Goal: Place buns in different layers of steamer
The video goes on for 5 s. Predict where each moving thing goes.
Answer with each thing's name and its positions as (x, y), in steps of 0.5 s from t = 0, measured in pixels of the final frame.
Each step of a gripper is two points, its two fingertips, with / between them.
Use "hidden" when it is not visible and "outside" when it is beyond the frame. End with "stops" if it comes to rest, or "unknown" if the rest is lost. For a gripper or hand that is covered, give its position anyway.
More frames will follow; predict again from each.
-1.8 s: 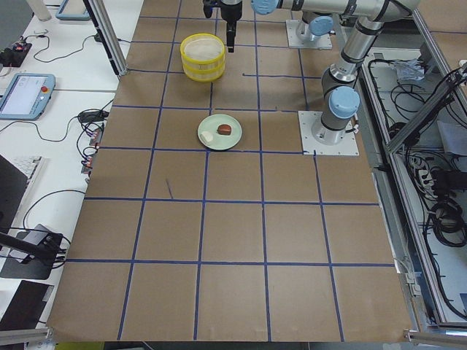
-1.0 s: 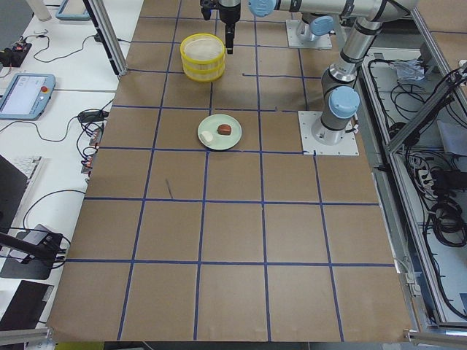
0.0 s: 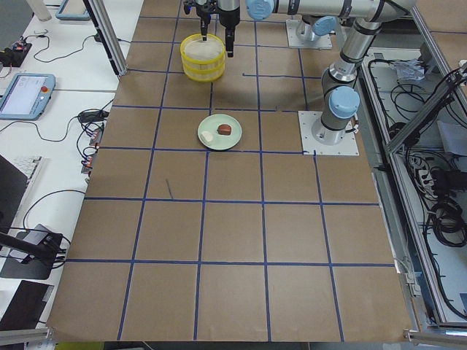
yellow steamer layer: (202, 52) (203, 45) (203, 38) (205, 27) (207, 16) (208, 13) (208, 13) (209, 14) (210, 13) (210, 9) (211, 6)
white bun: (207, 136) (207, 136) (207, 136) (207, 136) (207, 136) (207, 136) (207, 136) (207, 136) (205, 133) (201, 128) (197, 123)
robot's left gripper: (231, 58)/(232, 43) (231, 58)/(232, 44) (230, 59)/(232, 44) (223, 80)/(223, 65) (218, 120)/(219, 103) (214, 142)/(215, 126) (209, 146)/(211, 129) (208, 141)/(210, 126) (209, 143)/(211, 131) (210, 142)/(211, 137) (204, 130)/(204, 129)
robot's right gripper: (206, 42)/(207, 37) (207, 39)/(207, 38) (207, 30)/(207, 30) (208, 14)/(208, 13) (209, 4)/(209, 4) (210, 2)/(210, 1) (210, 2)/(210, 1) (211, 3)/(211, 3) (211, 3)/(211, 2) (211, 3)/(211, 2) outside

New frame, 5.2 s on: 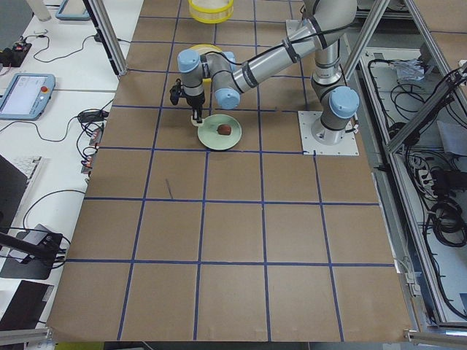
yellow steamer layer: (211, 5) (213, 2) (214, 1) (214, 1) (212, 4) (210, 13) (209, 24) (208, 35) (207, 39) stops
brown bun: (224, 130) (224, 130) (224, 130) (224, 130) (224, 130) (224, 130) (224, 130) (224, 130) (221, 125) (217, 118) (212, 112)
robot's left gripper: (200, 119)/(200, 118) (196, 74)/(196, 72) (205, 57)/(205, 55) (204, 64)/(201, 53) (198, 68)/(195, 55) (199, 97)/(196, 82) (209, 121)/(207, 106) (219, 131)/(218, 117) (224, 133)/(223, 121) (224, 130)/(223, 126) (216, 119)/(216, 117)
robot's right gripper: outside outside outside outside outside (212, 6)/(212, 5) (210, 23)/(211, 22) (212, 27)/(212, 26) stops

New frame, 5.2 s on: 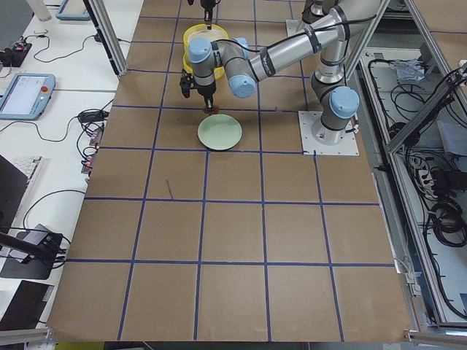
brown bun: (211, 109) (208, 96) (204, 82) (203, 76) stops
robot's left gripper: (212, 112)/(212, 110) (204, 85)/(204, 84) (203, 79)/(203, 77) stops
robot's right gripper: (211, 31)/(211, 30) (209, 34)/(210, 33) (209, 37)/(209, 36) stops

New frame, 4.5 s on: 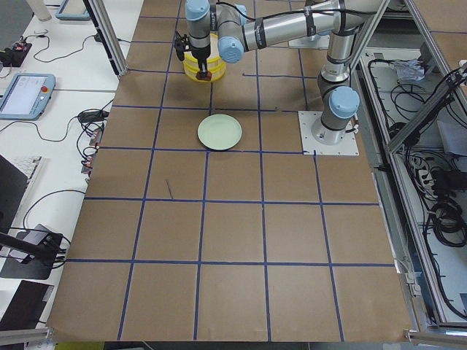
brown bun: (204, 76) (202, 73) (201, 69) (202, 53) (207, 37) (208, 42) (207, 45) (206, 47) stops
robot's left gripper: (204, 77)/(204, 76) (204, 77)/(204, 76) (201, 73)/(201, 71) (203, 50)/(203, 49) (208, 40)/(207, 38) (208, 48)/(205, 41) (208, 49)/(204, 34) (208, 47)/(203, 32) (209, 47)/(205, 30) (223, 53)/(220, 37) (225, 58)/(224, 43)
robot's right gripper: (208, 39)/(209, 38) (208, 40)/(209, 38) (206, 26)/(208, 19) outside outside stops

